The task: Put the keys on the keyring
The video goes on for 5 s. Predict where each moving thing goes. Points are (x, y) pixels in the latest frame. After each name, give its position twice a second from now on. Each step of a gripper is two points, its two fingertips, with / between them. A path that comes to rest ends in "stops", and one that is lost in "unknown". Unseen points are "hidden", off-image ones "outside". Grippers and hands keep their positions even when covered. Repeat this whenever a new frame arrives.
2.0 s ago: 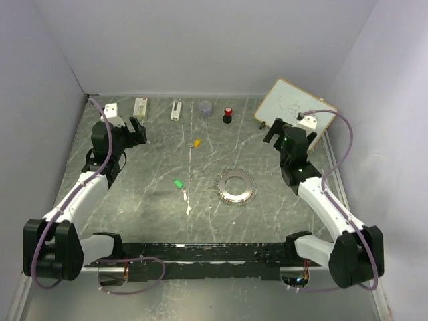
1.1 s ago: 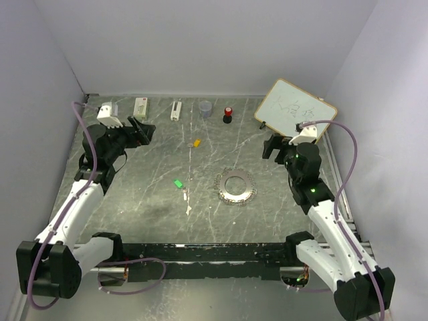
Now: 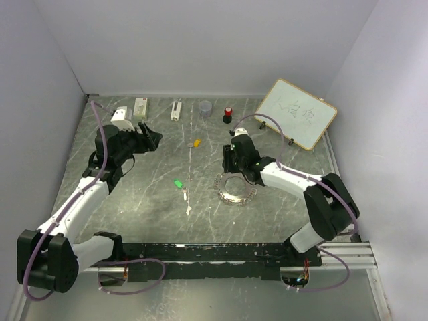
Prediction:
metal disc with keyrings: (235, 186) (235, 187) (233, 184) (217, 158) (212, 160) (215, 165) (218, 165) (219, 164) (218, 160) (216, 157) (215, 158)
robot's left gripper: (146, 136)/(161, 135) (148, 136)/(163, 135) (148, 136)/(163, 136) (149, 133)/(164, 133) (156, 129)/(170, 132) (169, 132)/(181, 136) (181, 137)/(193, 142) (190, 141)/(201, 148) (203, 151)/(216, 161) (213, 159)/(228, 169) (215, 152)/(230, 161)
robot's right gripper: (223, 164)/(230, 163) (222, 173)/(227, 172) (223, 171)/(224, 171) (225, 144)/(226, 143) (217, 154)/(218, 154) (215, 152)/(216, 152) (215, 152)/(216, 151) (217, 150)/(218, 150) (218, 146)/(219, 145) (217, 142)/(218, 141) (215, 143)/(216, 142)

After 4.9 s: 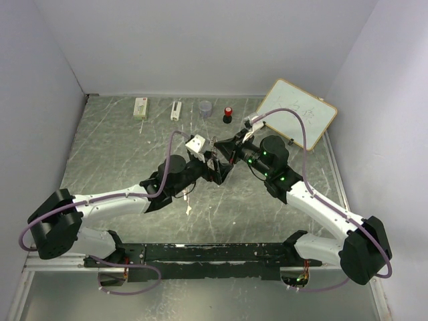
metal disc with keyrings: (215, 157) (213, 159) (207, 161) (203, 167) (198, 167) (199, 168) (199, 169) (200, 166) (199, 168) (198, 170) (194, 174)
robot's left gripper: (216, 153)/(232, 164) (218, 154)/(221, 156) (213, 156)/(216, 158) (202, 162)/(205, 165) (200, 161)/(202, 164) (203, 163)/(205, 166) (201, 161)/(203, 165) (199, 158)/(201, 162) (202, 161)/(203, 164) (203, 161)/(204, 164) (198, 166)/(200, 169)
robot's right gripper: (215, 143)/(216, 142) (216, 143)/(217, 142) (215, 145)/(226, 139) (227, 138)/(243, 133) (230, 139)/(247, 135) (225, 144)/(234, 140) (214, 152)/(222, 147) (211, 155)/(219, 148) (210, 155)/(217, 149) (206, 156)/(211, 151) (209, 139)/(217, 135)

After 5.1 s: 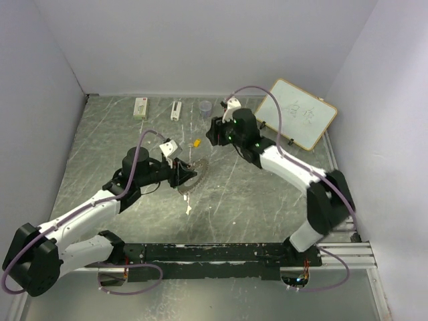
metal disc with keyrings: (193, 176) (179, 173) (176, 170) (175, 170) (175, 169) (175, 169) (180, 170) (190, 174) (196, 171) (199, 175) (201, 174)
key with yellow tag: (195, 144) (195, 144) (195, 144) hidden hidden hidden hidden (209, 133) (213, 147) (214, 151) (212, 154)
robot's left gripper: (194, 169)/(196, 172) (180, 162)/(183, 164) (177, 161)/(180, 163) (176, 160)/(179, 162) (175, 160)/(179, 161) (176, 160)/(179, 161) (180, 159)/(182, 161) (191, 166)/(192, 169) (197, 163)/(198, 166) (200, 168)/(201, 171) (203, 166)/(204, 168)
robot's right gripper: (207, 134)/(217, 131) (203, 135)/(211, 133) (190, 145)/(197, 141) (189, 149)/(196, 144) (193, 146)/(197, 143) (197, 144)/(198, 144) (209, 124)/(210, 123) (208, 130)/(208, 129) (211, 150)/(212, 149) (212, 155)/(213, 154) (208, 161)/(209, 160)

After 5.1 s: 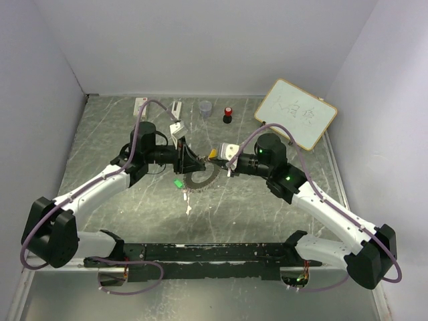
metal disc with keyrings: (201, 174) (205, 174) (207, 175) (207, 175) (208, 175) (208, 174) (206, 168) (208, 165) (211, 168) (211, 165) (208, 156)
robot's left gripper: (204, 165)/(205, 168) (210, 165)/(211, 167) (212, 167)/(212, 170) (212, 168)/(213, 171) (213, 169)/(213, 172) (214, 169)/(214, 172) (214, 165)/(216, 172) (204, 152)/(211, 163) (196, 146)/(205, 157) (191, 144)/(198, 151) (196, 147)/(201, 153)
robot's right gripper: (208, 161)/(208, 159) (208, 162)/(208, 161) (208, 162)/(208, 161) (208, 161)/(209, 160) (209, 160)/(209, 158) (209, 158)/(209, 157) (210, 157)/(210, 155) (210, 152)/(210, 151) (211, 153)/(211, 152) (210, 150)/(211, 149) (207, 141)/(208, 140)

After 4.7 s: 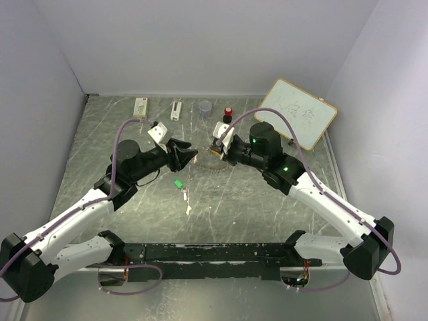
metal disc with keyrings: (211, 159) (206, 153) (209, 159) (211, 163) (211, 161) (212, 162) (208, 162) (201, 161) (210, 159) (215, 159) (213, 159)
robot's left gripper: (191, 144)/(197, 151) (200, 149)/(206, 155) (202, 147)/(206, 151) (206, 148)/(209, 151) (207, 148)/(209, 151) (211, 150)/(211, 150) (208, 150)/(208, 150) (203, 151)/(203, 151) (202, 150)/(203, 151) (196, 144)/(204, 152) (197, 137)/(208, 147)
robot's right gripper: (210, 147)/(210, 146) (208, 142)/(208, 141) (208, 144)/(209, 143) (208, 145)/(209, 144) (209, 146)/(209, 145) (209, 147)/(209, 146) (209, 145)/(210, 144) (207, 145)/(208, 144) (208, 144)/(209, 143) (214, 139)/(214, 138) (213, 140)/(214, 139)

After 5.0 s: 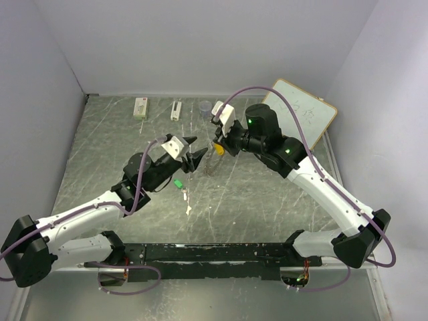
metal disc with keyrings: (213, 159) (212, 159) (210, 161) (212, 157) (214, 162) (213, 164) (211, 160) (212, 165) (212, 161) (204, 163) (205, 165)
robot's left gripper: (197, 137)/(208, 148) (196, 127)/(208, 135) (196, 123)/(206, 132) (200, 134)/(208, 143) (200, 138)/(208, 149) (205, 142)/(212, 153) (207, 142)/(212, 150) (211, 145)/(212, 148) (210, 147)/(210, 147) (204, 145)/(204, 145) (202, 143)/(202, 143)

